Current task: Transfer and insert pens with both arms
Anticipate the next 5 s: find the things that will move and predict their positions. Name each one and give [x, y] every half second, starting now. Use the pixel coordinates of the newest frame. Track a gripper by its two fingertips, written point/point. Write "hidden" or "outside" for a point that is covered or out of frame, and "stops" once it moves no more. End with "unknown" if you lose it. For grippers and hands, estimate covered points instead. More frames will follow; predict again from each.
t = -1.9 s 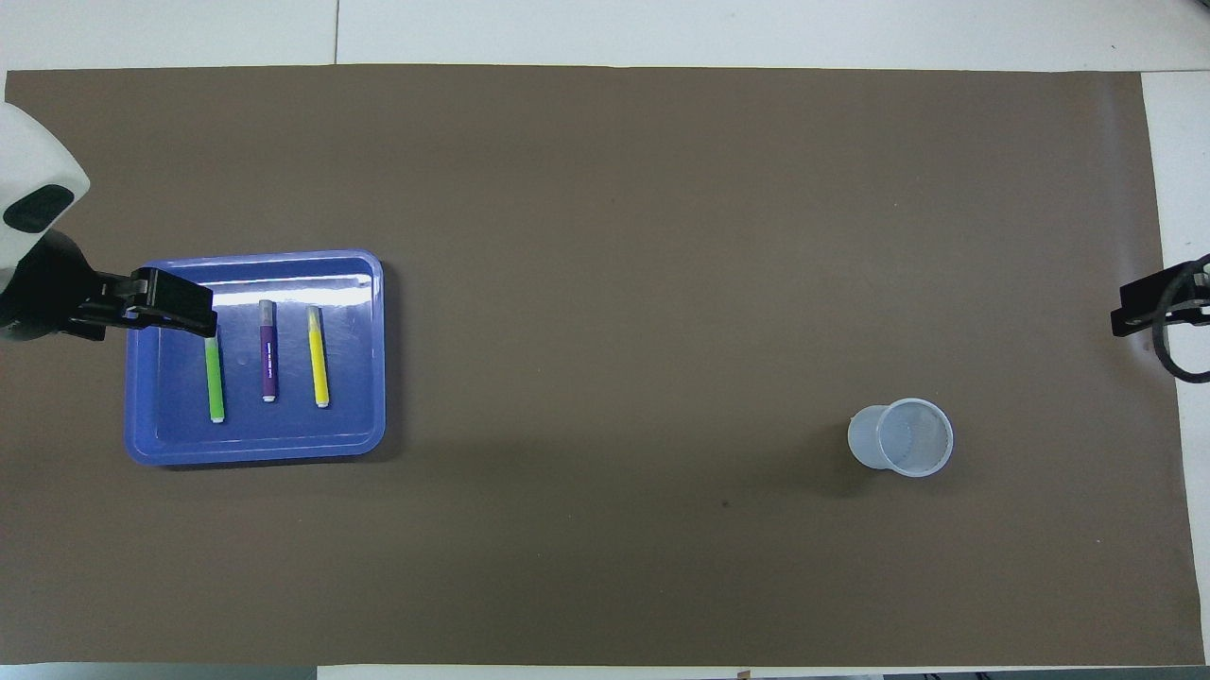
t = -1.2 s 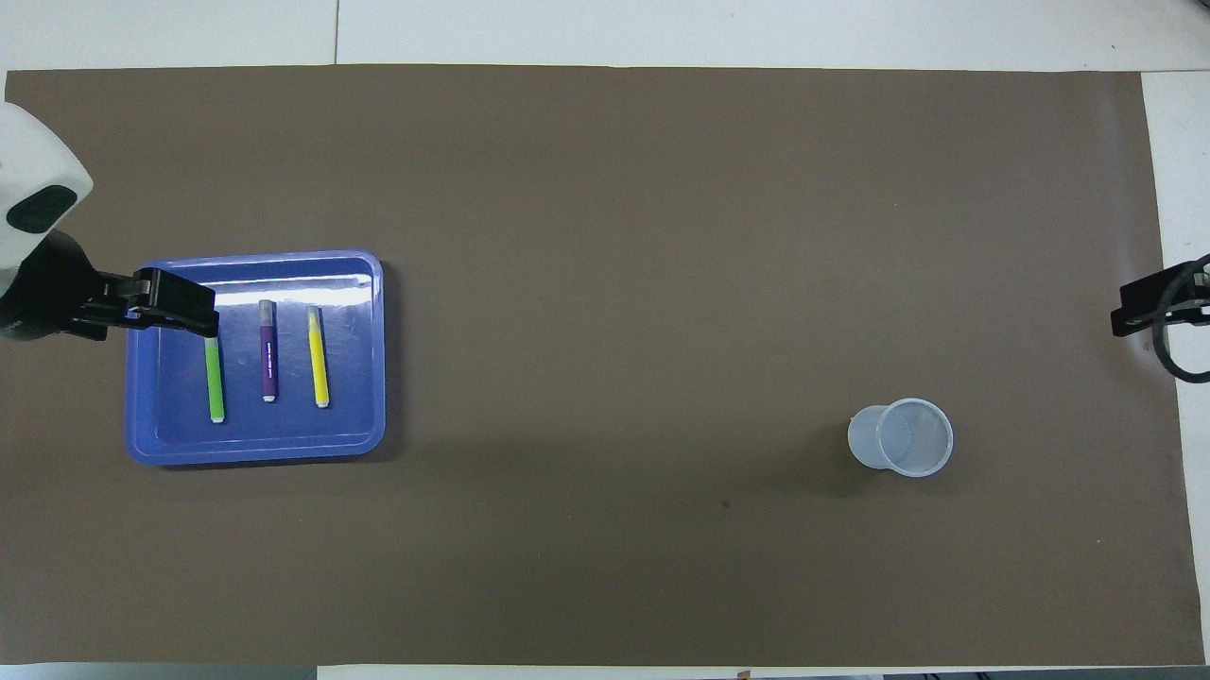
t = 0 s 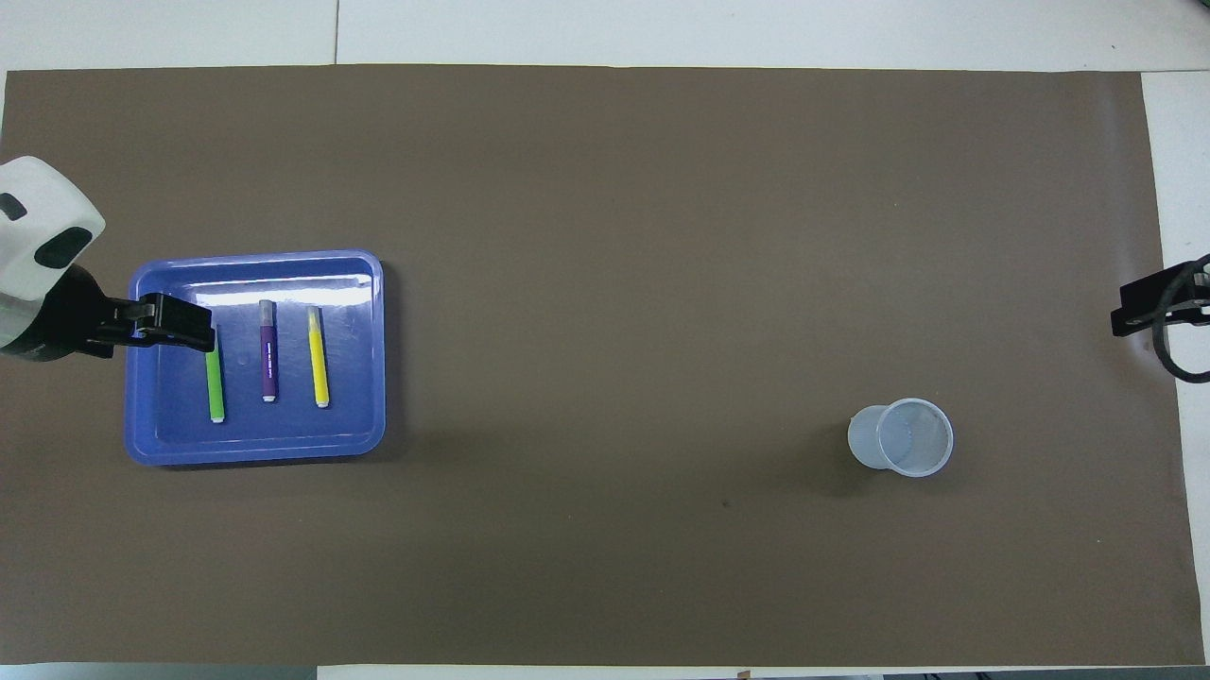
green pen: [214, 372] [214, 372] [214, 372] [214, 372] [214, 372] [214, 372] [208, 374] [218, 368] [290, 350] [374, 338] [533, 337]
robot's left gripper: [198, 341]/[105, 348] [185, 360]/[108, 367] [225, 372]/[159, 376] [237, 372]/[182, 377] [235, 360]/[184, 365] [225, 357]/[192, 360] [213, 356]/[202, 358] [215, 347]/[203, 349] [262, 311]/[250, 317] [424, 323]/[417, 336] [534, 324]/[533, 340]
robot's right gripper: outside/[1120, 323] outside/[1120, 323] [1203, 332]/[1096, 329] [1071, 315]/[981, 317] [936, 341]/[855, 334] [855, 360]/[781, 344] [792, 373]/[734, 338] [747, 389]/[693, 349] [746, 390]/[694, 345] [726, 389]/[676, 344] [685, 395]/[641, 353]

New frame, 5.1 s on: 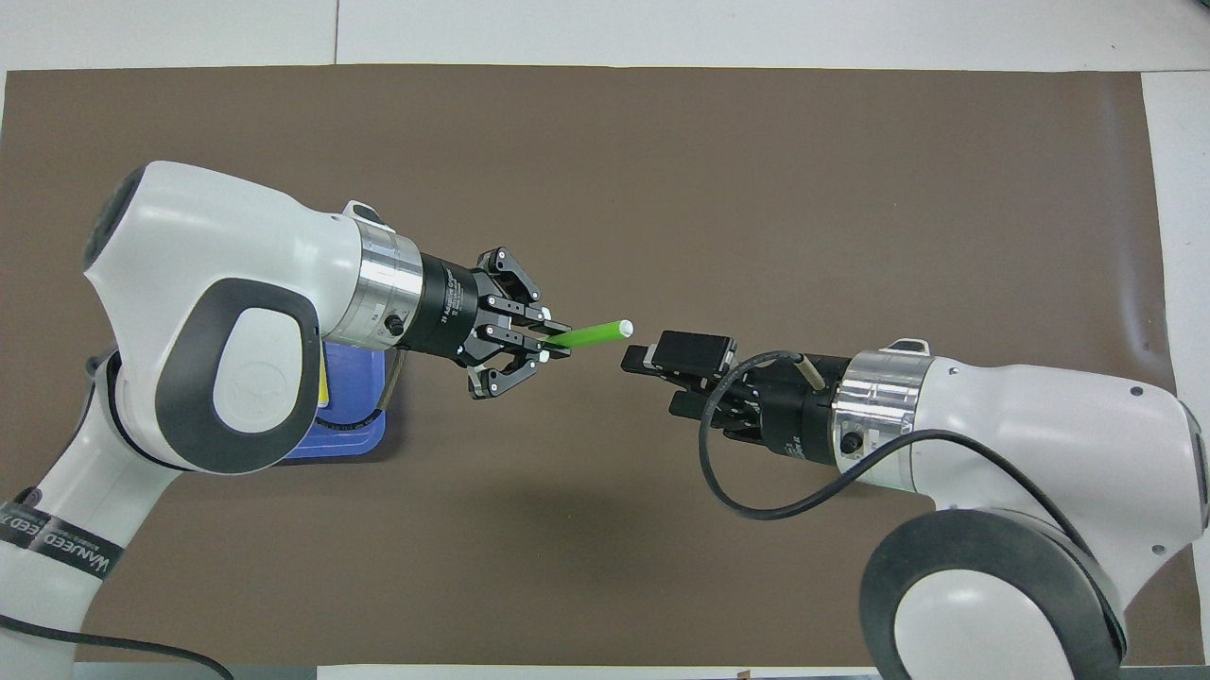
green pen: [580, 336] [605, 355] [609, 363] [608, 362] [607, 358] [632, 356] [762, 373] [918, 380] [942, 375] [933, 378] [931, 401]
robot's left gripper: [559, 331]/[558, 346] [586, 350]/[586, 366] [590, 353]/[590, 369] [592, 353]/[591, 369] [591, 350]/[590, 365] [587, 319]/[586, 381] [508, 272]/[492, 360] [400, 291]/[348, 351] [311, 324]/[241, 335] [283, 332]/[219, 327] [292, 343]/[240, 338]
robot's right gripper: [673, 399]/[630, 358] [672, 376]/[638, 340] [661, 376]/[628, 344] [650, 373]/[626, 350] [643, 364]/[634, 355] [654, 356]/[644, 347] [815, 369]/[801, 368] [983, 373]/[968, 377] [963, 359]/[948, 364] [955, 360]/[940, 365] [951, 389]/[937, 394]

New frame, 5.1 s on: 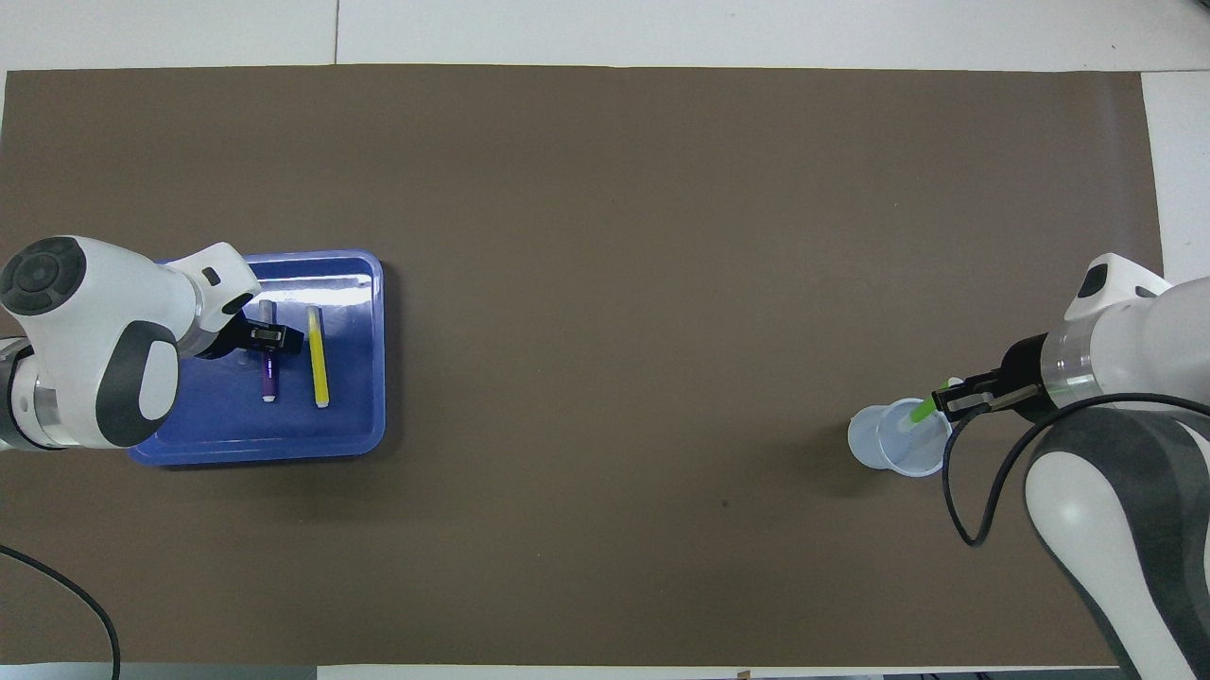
green pen: [930, 404] [926, 416] [900, 429] stops
purple pen: [268, 351] [270, 351] [268, 353] [258, 348] [282, 342] [357, 338] [530, 338] [609, 340] [639, 347] stops
robot's left gripper: [292, 344]/[241, 339] [276, 343]/[260, 341] [273, 342]/[262, 341] [262, 336]/[250, 336] [268, 323]/[255, 325] [389, 318]/[378, 327] [517, 324]/[512, 339] [593, 332]/[592, 348] [619, 342]/[618, 358] [622, 336]/[622, 352] [626, 335]/[625, 351]
robot's right gripper: [951, 393]/[936, 398] [947, 406]/[933, 411] [961, 400]/[919, 414] [951, 374]/[899, 387] [877, 377]/[832, 360] [850, 382]/[807, 354] [812, 364]/[779, 324] [745, 354]/[713, 321] [702, 347]/[672, 321] [693, 344]/[670, 325] [692, 345]/[670, 326]

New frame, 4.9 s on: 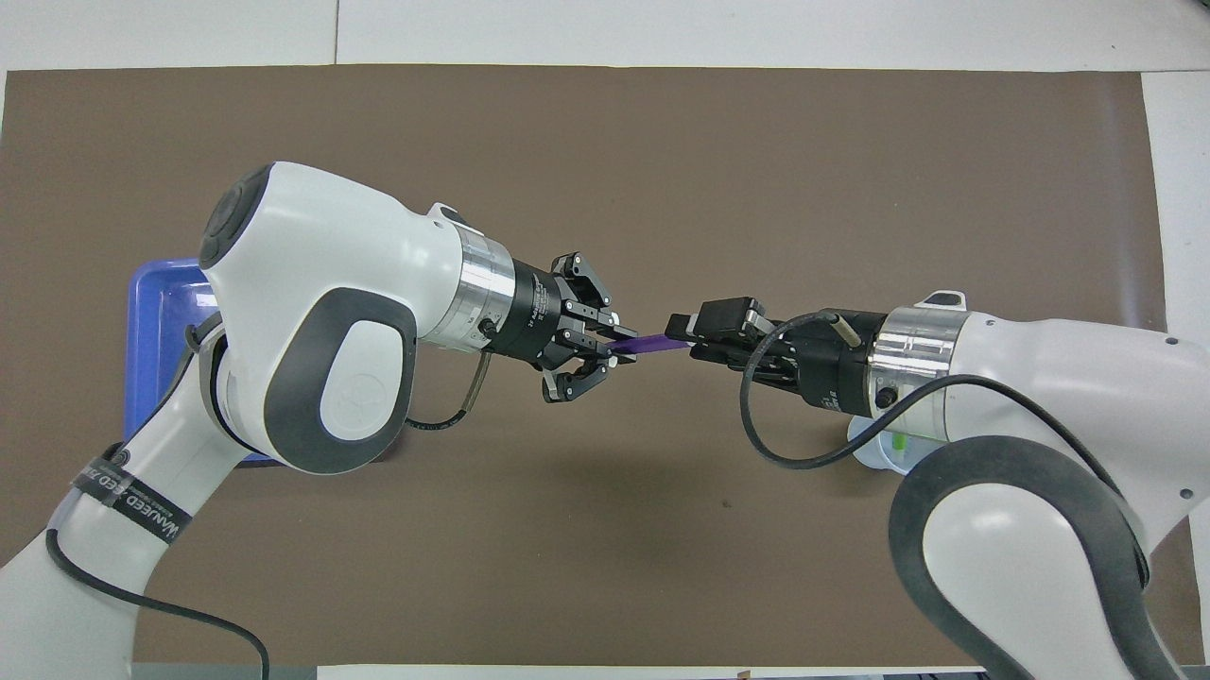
purple pen: [645, 344] [645, 342] [675, 364] [757, 384] [818, 395] [923, 412] [921, 422] [902, 427] stops
robot's left gripper: [625, 336]/[625, 352] [626, 333]/[625, 349] [632, 339]/[632, 356] [599, 279]/[596, 363] [474, 262]/[446, 345] [380, 293]/[323, 349] [332, 330]/[265, 341] [337, 354]/[274, 345] [343, 348]/[281, 339] [333, 346]/[301, 341] [323, 345]/[312, 343]
robot's right gripper: [692, 345]/[670, 326] [686, 340]/[674, 331] [692, 345]/[682, 339] [845, 374]/[833, 374] [949, 390]/[935, 394] [947, 401]/[934, 406] [940, 408]/[926, 413] [975, 374]/[910, 398] [903, 373]/[836, 369] [836, 363]/[786, 322] [802, 365]/[764, 311]

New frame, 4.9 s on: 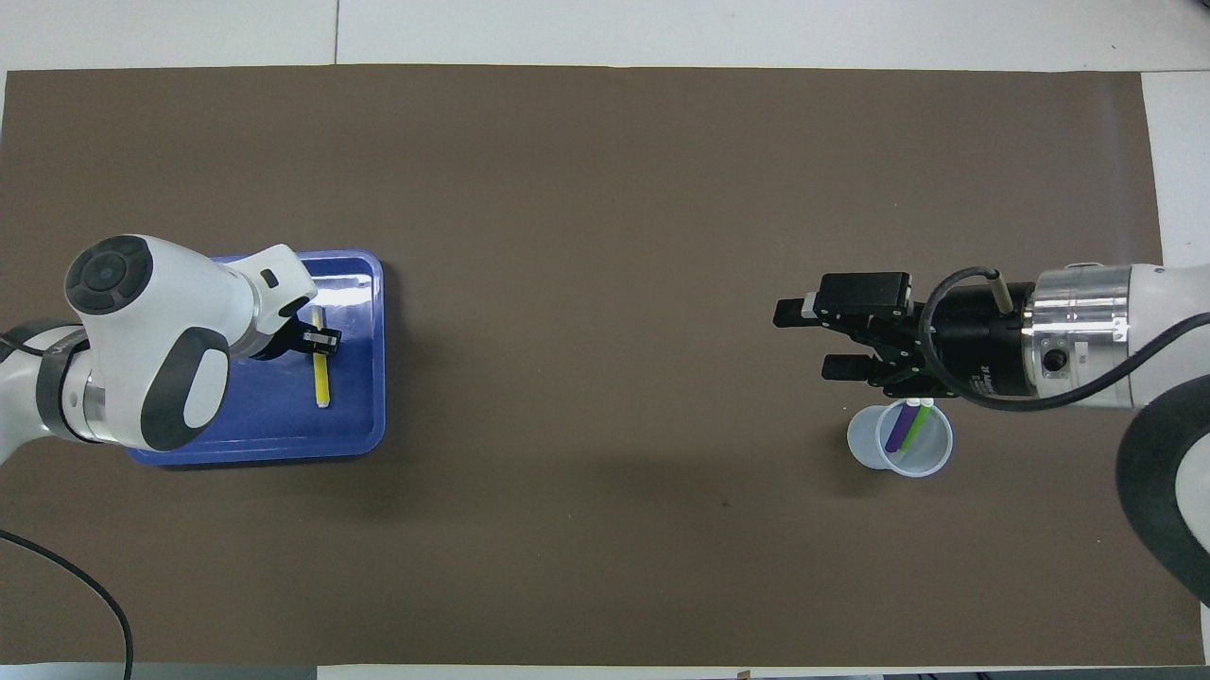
yellow pen: [320, 357] [312, 353] [316, 342] [392, 342] [498, 339] [550, 338] [586, 338] [594, 338] [594, 338] [595, 339] [723, 372]
robot's left gripper: [323, 345]/[312, 343] [316, 341]/[305, 339] [318, 323]/[305, 326] [440, 328]/[430, 339] [520, 319]/[516, 334] [569, 329]/[567, 344] [577, 328]/[575, 344] [578, 329]/[576, 344] [579, 329]/[577, 345] [581, 329]/[579, 349] [561, 293]/[535, 379]
robot's right gripper: [810, 364]/[770, 312] [779, 366]/[739, 311] [749, 363]/[707, 305] [699, 365]/[656, 307] [682, 380]/[637, 329] [663, 381]/[615, 335] [655, 364]/[619, 326] [649, 354]/[615, 319] [636, 343]/[619, 327] [632, 341]/[623, 332] [734, 365]/[723, 360]

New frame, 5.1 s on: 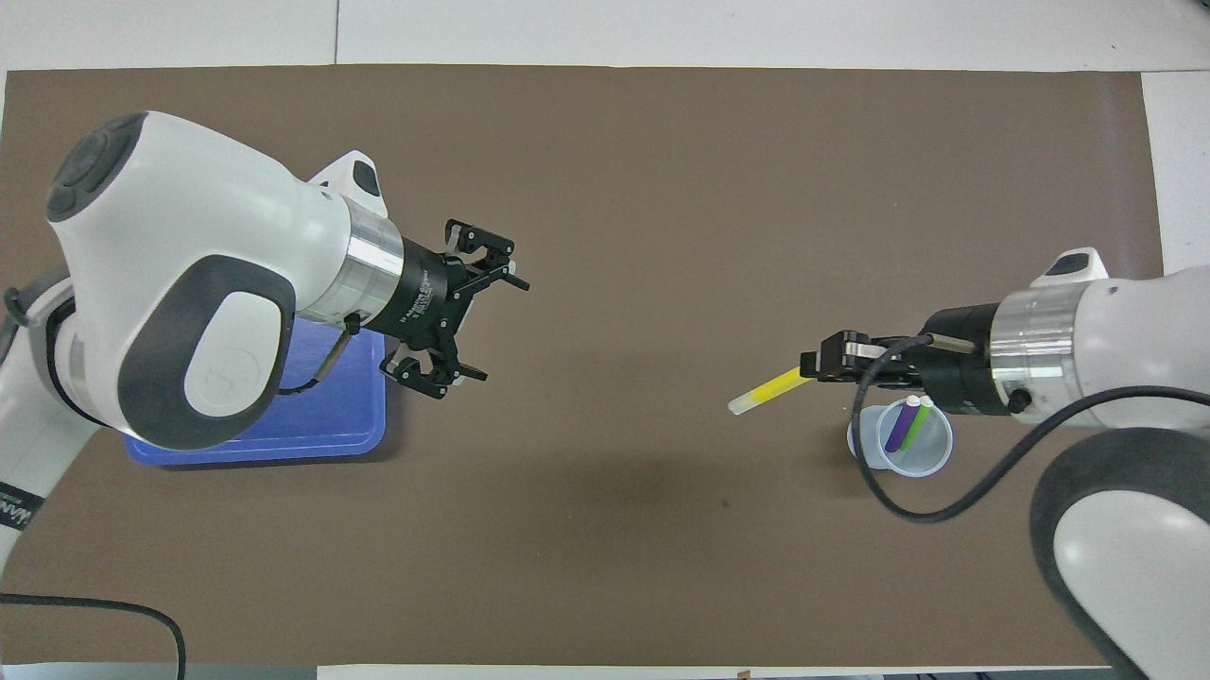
yellow pen: [777, 385] [908, 391] [926, 389] [921, 401] [915, 411] [896, 421] stops
robot's left gripper: [518, 286]/[483, 368] [421, 283]/[359, 343] [364, 292]/[281, 330] [276, 308]/[176, 319] [191, 363]/[79, 361] [232, 343]/[129, 343] [228, 360]/[122, 358] [207, 355]/[102, 357] [205, 347]/[100, 350] [196, 341]/[90, 345] [195, 341]/[90, 345]
robot's right gripper: [802, 367]/[789, 364] [925, 377]/[911, 381] [946, 373]/[932, 378] [937, 380]/[924, 386] [942, 390]/[927, 397] [1001, 371]/[937, 397] [1137, 356]/[1047, 386] [1162, 346]/[1066, 369] [1179, 334]/[1080, 356] [1164, 334]/[1065, 344] [1193, 320]/[1091, 326]

